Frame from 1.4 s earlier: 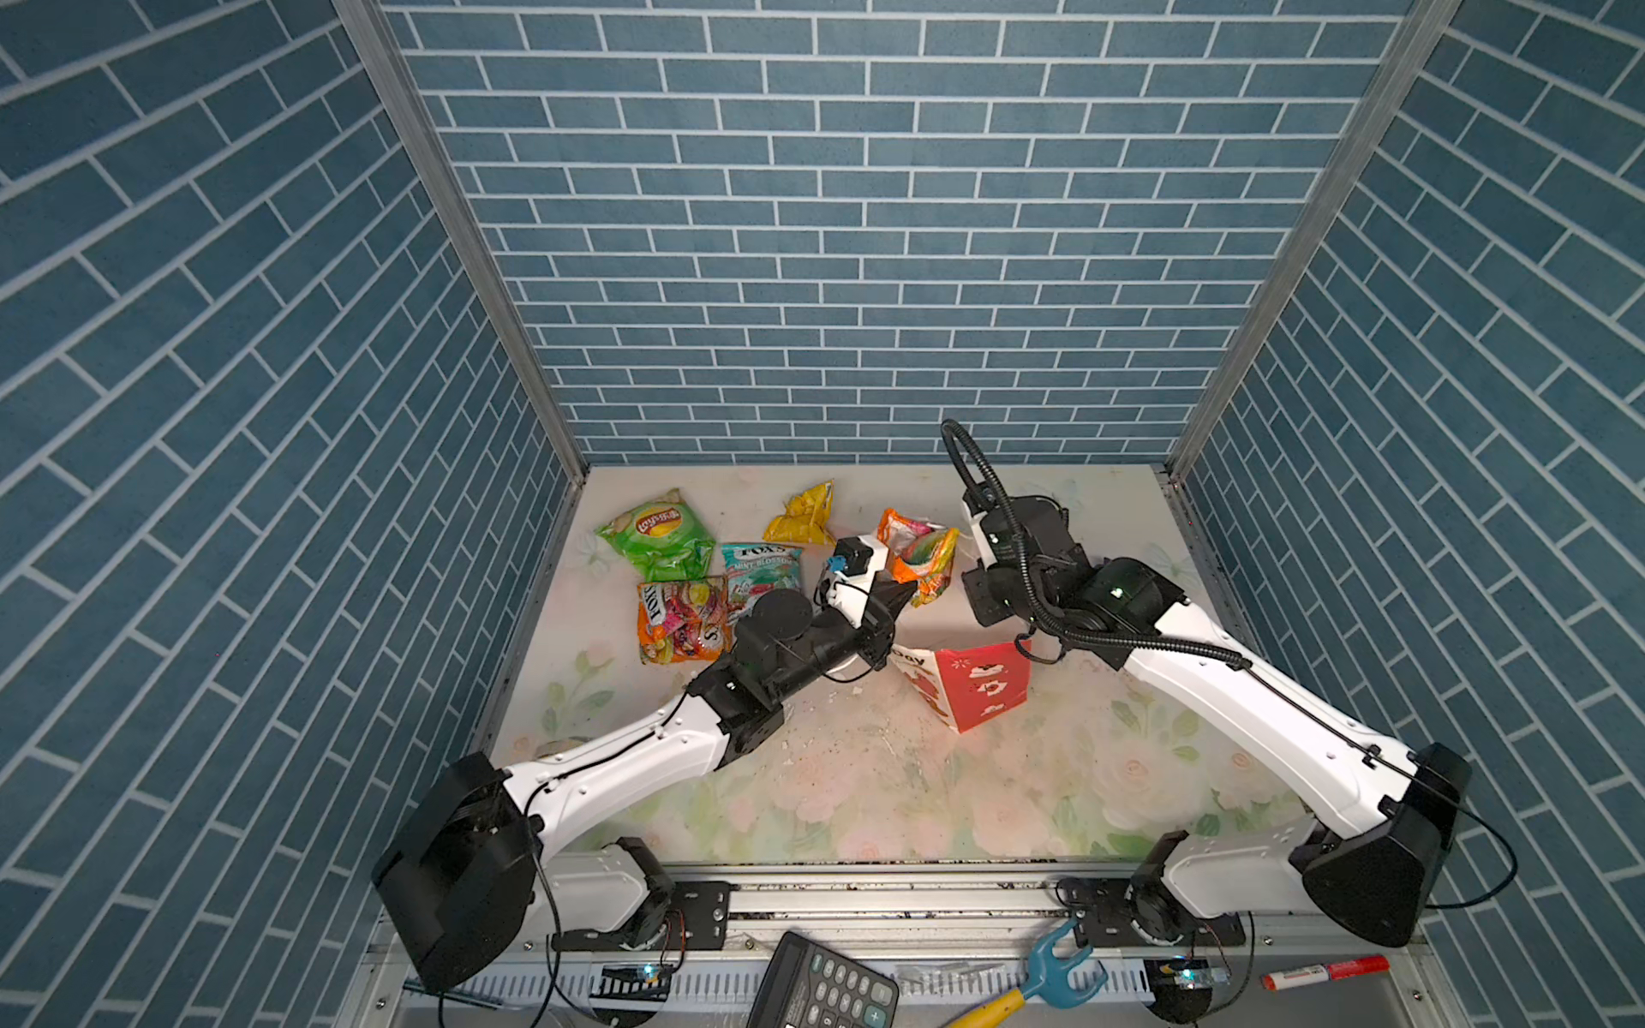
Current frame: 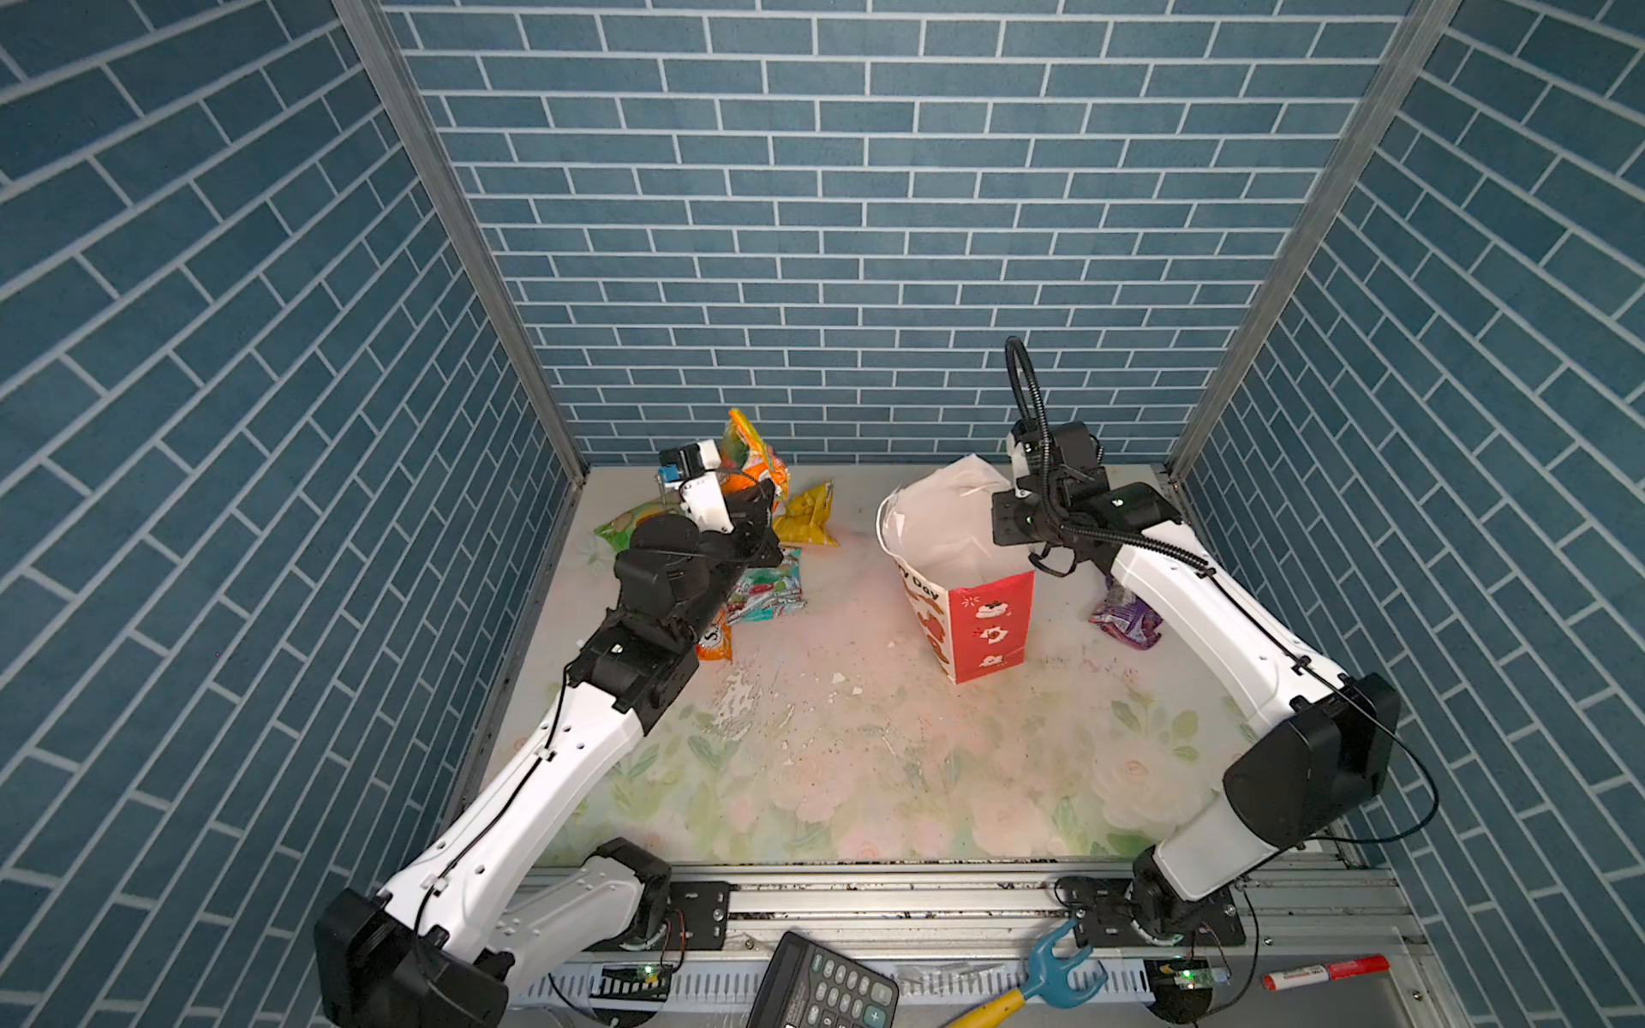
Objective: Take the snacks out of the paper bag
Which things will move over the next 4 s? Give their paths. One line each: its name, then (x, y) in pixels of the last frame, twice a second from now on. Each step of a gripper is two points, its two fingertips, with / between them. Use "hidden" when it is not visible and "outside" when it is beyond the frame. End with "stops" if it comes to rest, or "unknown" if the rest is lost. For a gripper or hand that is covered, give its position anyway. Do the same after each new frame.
orange snack packet: (756, 457) (756, 526) (768, 595) (774, 653) stops
robot's left gripper: (773, 485)/(774, 485) (762, 557)/(762, 557) (772, 567)/(776, 566) (747, 548)/(804, 539) (680, 557)/(746, 548) (633, 612)/(699, 600) (617, 620)/(686, 610) (627, 629)/(693, 623) (628, 600)/(692, 594)
robot's right gripper: (1004, 513)/(1006, 512) (987, 493)/(1007, 494) (990, 475)/(1033, 475) (1050, 523)/(1101, 524) (1097, 602)/(1155, 612) (1132, 623)/(1190, 642) (1140, 616)/(1196, 636) (1128, 607)/(1187, 624) (1112, 602)/(1176, 617)

